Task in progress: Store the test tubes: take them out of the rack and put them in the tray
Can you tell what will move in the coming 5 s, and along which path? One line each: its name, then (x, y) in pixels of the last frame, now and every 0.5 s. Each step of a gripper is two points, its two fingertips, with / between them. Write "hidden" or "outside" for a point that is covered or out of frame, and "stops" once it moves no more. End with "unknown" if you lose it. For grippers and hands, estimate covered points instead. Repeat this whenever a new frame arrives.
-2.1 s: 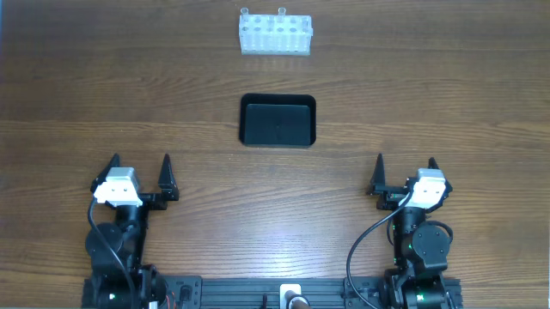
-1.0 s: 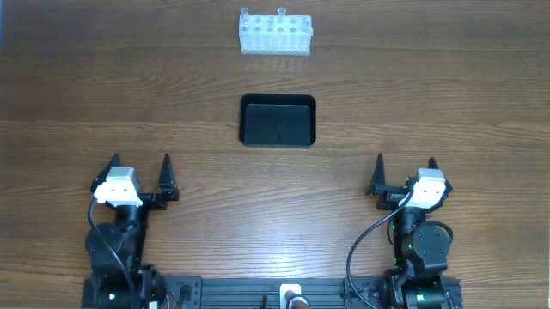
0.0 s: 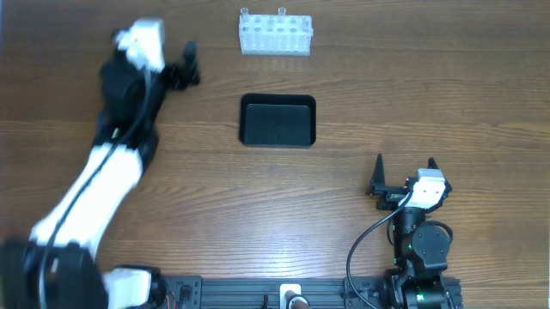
clear test tube: (246, 27) (246, 27) (246, 27) (246, 27) (246, 27) (246, 27) (246, 27) hidden hidden hidden (253, 91)
robot's left gripper: (150, 33)/(196, 38) outside/(249, 8) (224, 2)/(261, 10) (229, 6)/(260, 12) (234, 5)/(258, 11) (240, 10)/(254, 13) (246, 10)/(253, 12) (247, 10)/(251, 11) outside (237, 1)/(243, 3) (254, 72)/(259, 73)

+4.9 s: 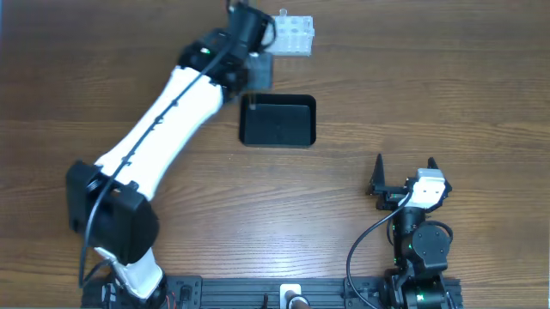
clear test tube: (252, 89) (255, 103) (253, 112) (252, 118) stops
robot's left gripper: (250, 69)/(255, 69) (254, 85)/(259, 85) (253, 93)/(257, 93) (250, 99)/(255, 99) (252, 103)/(256, 103) (244, 94)/(264, 93) (254, 17)/(279, 18) (264, 15)/(287, 19) (259, 10)/(281, 14) (266, 14)/(283, 17) (273, 16)/(278, 17)

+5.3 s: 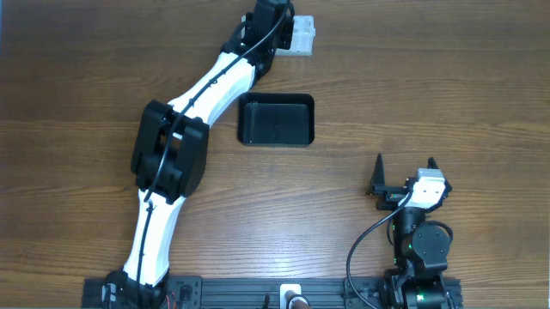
clear test tube: hidden hidden hidden (266, 99) (264, 112) (264, 120) stops
robot's left gripper: (274, 16)/(278, 17) (273, 9)/(277, 10) outside (264, 72)/(268, 72) (264, 88)/(268, 88) (265, 98)/(269, 99) (259, 101)/(273, 101) (232, 35)/(274, 36) (117, 83)/(169, 79) (115, 133)/(164, 133) (130, 148)/(176, 152)

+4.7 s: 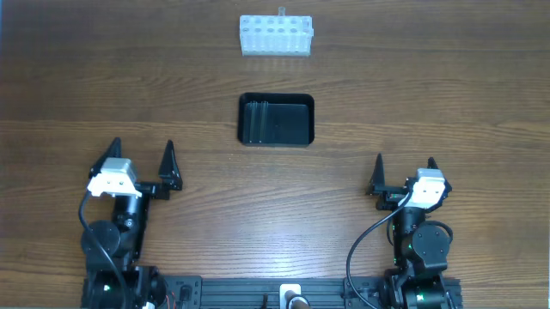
robot's left gripper: (121, 139)/(169, 141) (134, 155)/(178, 158) stops
robot's right gripper: (382, 156)/(429, 159) (382, 156)/(429, 159) (382, 156)/(429, 159) (382, 156)/(429, 159) (383, 154)/(431, 158) (400, 146)/(450, 155) (382, 94)/(433, 100) (291, 48)/(334, 45) (250, 24)/(291, 25) (245, 16)/(285, 17) (254, 10)/(292, 12)

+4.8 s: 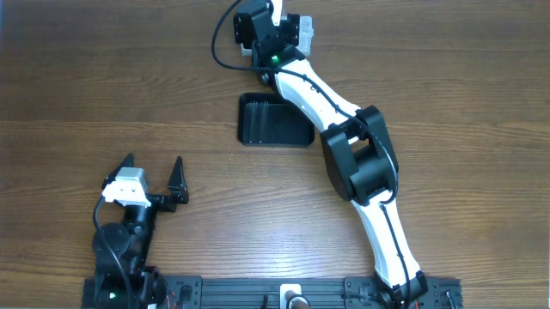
clear test tube: (282, 26) hidden hidden hidden hidden hidden hidden hidden (280, 115) (278, 121) (277, 122)
robot's right gripper: (248, 14)/(287, 15) (260, 6)/(296, 7) (268, 8)/(290, 9) (277, 8)/(284, 8) (281, 8)/(283, 8) outside outside (277, 65)/(280, 65) (276, 93)/(279, 93) (275, 98)/(278, 98) (275, 100)/(278, 100)

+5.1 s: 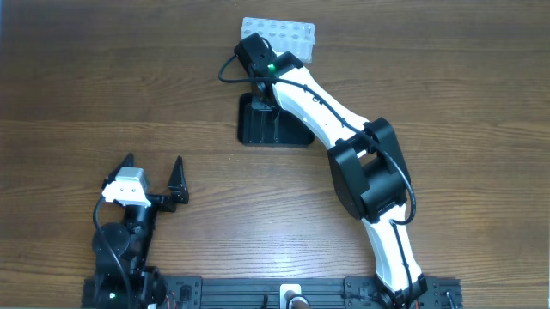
clear test tube: (277, 122) (287, 123) (296, 125) stops
clear test tube: (309, 47) (309, 47) hidden hidden hidden hidden hidden hidden hidden (284, 88) (276, 118)
robot's right gripper: (276, 100)/(279, 100) (271, 100)/(286, 100) (268, 26)/(306, 24) (289, 16)/(325, 14) (294, 20)/(318, 18) (302, 20)/(311, 20) (305, 20)/(309, 20) (306, 14)/(310, 14) outside (272, 65)/(276, 65) (277, 96)/(280, 96)

